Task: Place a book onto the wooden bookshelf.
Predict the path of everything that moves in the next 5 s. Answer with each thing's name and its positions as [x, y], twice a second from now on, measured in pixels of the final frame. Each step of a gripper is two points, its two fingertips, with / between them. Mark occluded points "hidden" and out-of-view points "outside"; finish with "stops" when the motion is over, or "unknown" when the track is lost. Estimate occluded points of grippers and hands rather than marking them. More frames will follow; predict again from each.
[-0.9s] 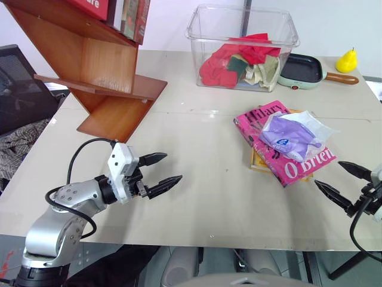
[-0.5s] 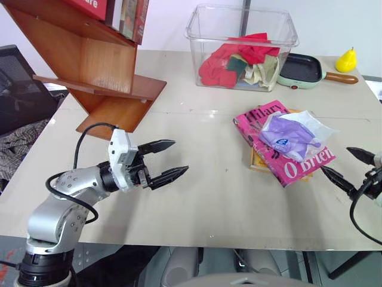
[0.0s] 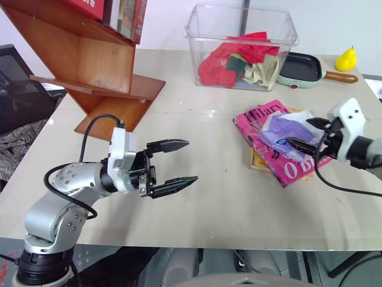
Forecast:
purple tissue pack: [292, 136] [287, 137] [325, 141] [356, 144] [355, 144] [355, 144] [356, 144] [356, 143] [359, 146] stops
pink book: [284, 142] [284, 142] [283, 142] [282, 141] [282, 141] [282, 141] [283, 141] [277, 144] stops
left gripper: [190, 143]/[198, 178] [188, 150]/[197, 186] [202, 138]/[210, 177] [211, 129]/[218, 166] [207, 136]/[220, 163] [200, 142]/[209, 175] [193, 146]/[202, 181] [191, 149]/[201, 183] [191, 147]/[201, 182] [182, 147]/[193, 177] [202, 147]/[215, 160]
right gripper: [306, 120]/[285, 139] [289, 138]/[285, 140] [323, 142]/[320, 145] [360, 139]/[346, 147] [347, 155]/[325, 178] [320, 130]/[316, 135] [312, 124]/[311, 126] [300, 127]/[300, 129] [314, 122]/[309, 128] [344, 161]/[328, 187] [349, 171]/[327, 204]

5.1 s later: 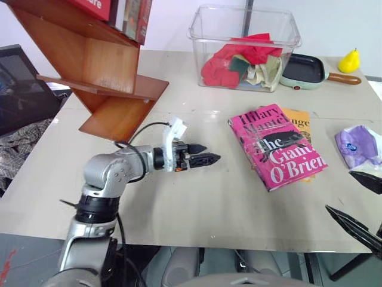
purple tissue pack: [359, 148] [359, 148] [360, 148] [361, 148] [360, 148] [362, 148] [356, 145] [351, 143] [348, 141] [352, 143] [355, 143]
pink book: [278, 146] [278, 146] [279, 146] [281, 145] [235, 86] [226, 29] [171, 47] [116, 66] [83, 81] [79, 82] [78, 82]
left gripper: [207, 148]/[221, 157] [229, 146]/[242, 136] [241, 146]/[252, 137] [253, 144]/[260, 138] [220, 91]/[222, 87] [184, 30]/[187, 42] [149, 47]/[152, 59] [115, 64]/[117, 76] [106, 80]/[110, 98] [158, 105]/[168, 134] [191, 131]/[204, 162]
right gripper: [349, 172]/[325, 206] [353, 161]/[332, 197] [354, 164]/[334, 199] [353, 166]/[334, 201] [339, 157]/[322, 191] [313, 136]/[302, 168] [311, 126]/[299, 160] [309, 115]/[297, 153] [309, 111]/[297, 150] [312, 123]/[300, 156] [316, 136]/[304, 164]

